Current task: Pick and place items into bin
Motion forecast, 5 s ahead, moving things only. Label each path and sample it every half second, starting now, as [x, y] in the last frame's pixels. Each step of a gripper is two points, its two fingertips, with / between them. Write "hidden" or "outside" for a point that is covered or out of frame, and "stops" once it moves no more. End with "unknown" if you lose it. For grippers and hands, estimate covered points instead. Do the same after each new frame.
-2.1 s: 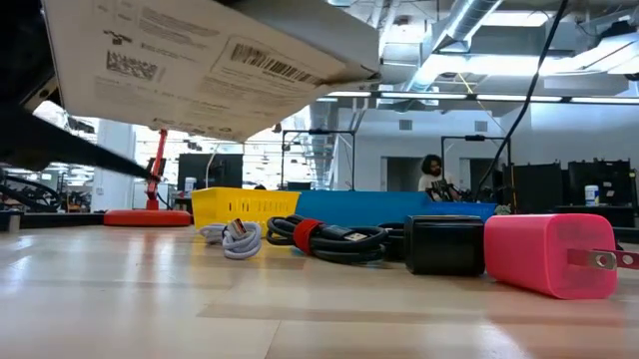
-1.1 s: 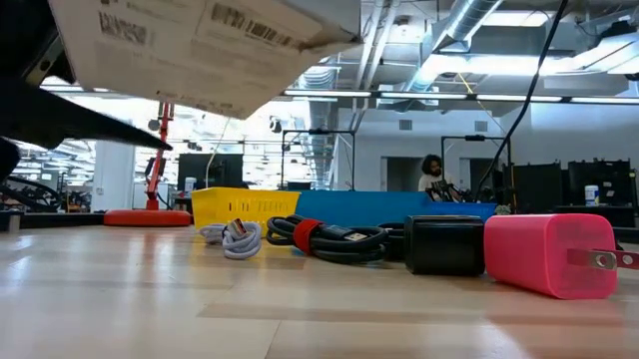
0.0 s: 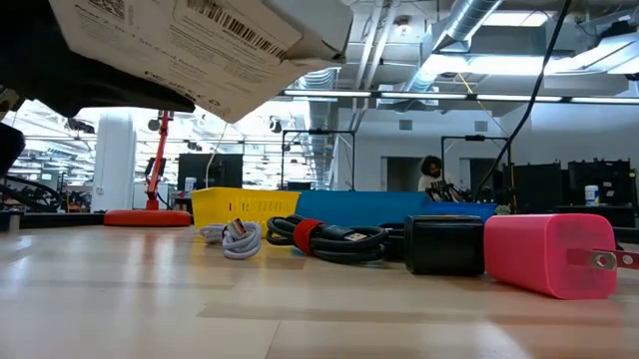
white cardboard box: [194, 30] [177, 43] [172, 59] [195, 77] [167, 55] [151, 46] [145, 53] [168, 48] [198, 39] [212, 21] [231, 96]
robot's left gripper: [199, 81]/[193, 92] [187, 90]/[165, 120] [175, 103]/[140, 145] outside/[68, 46] outside/[71, 34] [155, 26]/[126, 59] [150, 61]/[141, 70] [167, 91]/[161, 99] [187, 152]/[181, 159] [220, 30]/[216, 34] [230, 98]/[226, 100]
robot's right gripper: outside outside [178, 6]/[178, 6] [200, 46]/[200, 46] [186, 24]/[186, 24] outside outside outside/[168, 12] [277, 61]/[265, 79] [371, 158]/[354, 153] [395, 183]/[381, 175]

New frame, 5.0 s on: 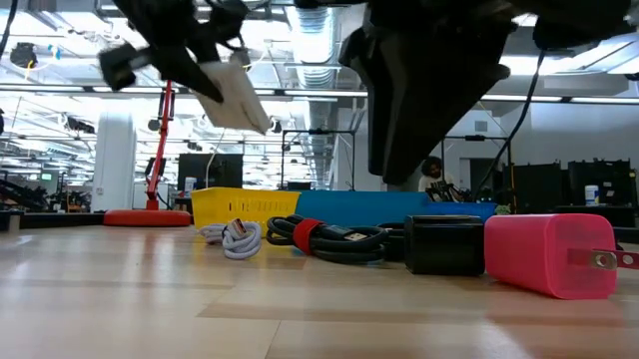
white cardboard box: [231, 96] [234, 167] [242, 175] [244, 184] [263, 198] hidden hidden hidden hidden hidden hidden
robot's left gripper: [230, 98]/[226, 100] [233, 163]/[229, 165] [252, 161]/[239, 166] [255, 160]/[239, 168] [252, 86]/[241, 97] outside outside outside outside outside outside
robot's right gripper: [395, 183]/[381, 175] [430, 189]/[412, 180] [431, 188]/[414, 179] [428, 187]/[412, 179] [423, 187]/[407, 179] [380, 99]/[379, 97] [393, 108]/[398, 109] [432, 64]/[427, 73] [445, 153]/[437, 151] [445, 206]/[435, 199] [435, 250]/[424, 239]

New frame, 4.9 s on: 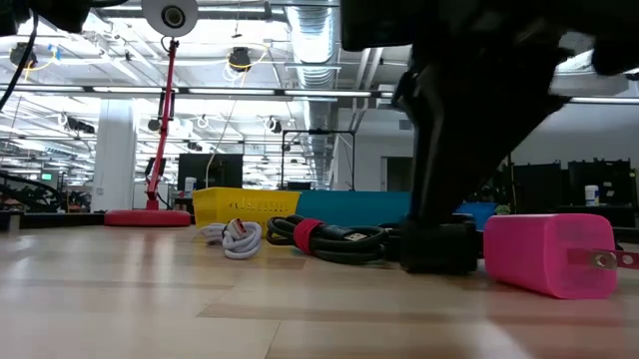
black wall charger: [439, 244] [426, 245] [412, 246] [412, 246] [412, 246] [405, 246] [403, 246] [434, 249] [432, 217] [421, 177] [392, 134]
robot's right gripper: [437, 234]/[425, 225] [432, 257]/[420, 246] [414, 248]/[409, 243] [423, 252]/[411, 245] [427, 254]/[405, 242] [407, 219]/[390, 209] [399, 226]/[387, 212] [422, 288]/[404, 265] [423, 289]/[407, 269] [403, 210]/[389, 200] [389, 130]/[381, 124]

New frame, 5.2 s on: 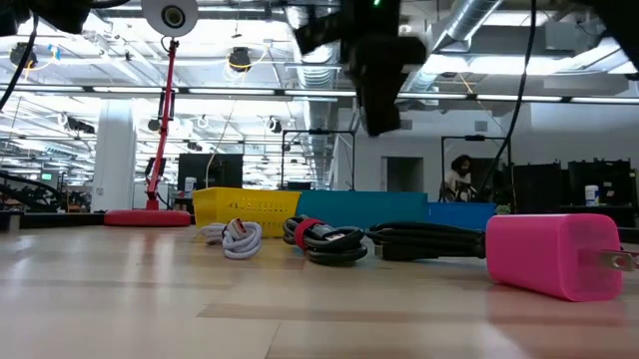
black wall charger: [380, 118] [384, 134] [403, 153] [422, 172] [433, 183] hidden hidden hidden hidden hidden hidden
robot's right gripper: [375, 133]/[370, 128] [382, 147]/[383, 143] [405, 159]/[409, 155] [424, 164]/[429, 161] [427, 166]/[434, 161] [419, 149]/[423, 146] [451, 90]/[458, 92] [488, 100]/[507, 114] [488, 120]/[515, 140] [558, 144]/[586, 165] [537, 142]/[568, 165]

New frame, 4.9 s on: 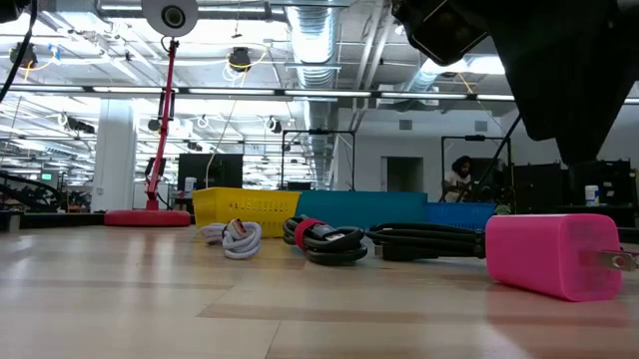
pink wall charger: [554, 256] [554, 256] [525, 254] [489, 251] [474, 250] [474, 250] [474, 250] [476, 250] [488, 237] [515, 207] [487, 156]
robot's right gripper: [546, 140]/[577, 163] [511, 143]/[555, 171] [498, 146]/[547, 172] [582, 293]/[625, 289] [572, 295]/[612, 292] [503, 247]/[539, 257] [467, 248]/[504, 256] [466, 250]/[492, 254] [461, 250]/[490, 254] [503, 239]/[521, 241] [497, 139]/[506, 139]

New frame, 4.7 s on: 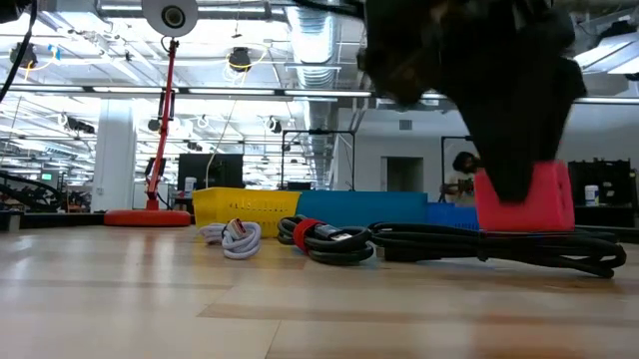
pink wall charger: [524, 197] [468, 135] [445, 146] [424, 163] [436, 175] [451, 186] hidden hidden hidden hidden hidden
robot's right gripper: [515, 203]/[530, 205] [468, 134]/[478, 133] [409, 152]/[418, 150] [419, 165]/[426, 161] [452, 175]/[460, 171] [460, 189]/[466, 185] [454, 190]/[461, 184] [443, 166]/[444, 168] [411, 139]/[401, 144] [426, 164]/[418, 168] [429, 148]/[422, 156]

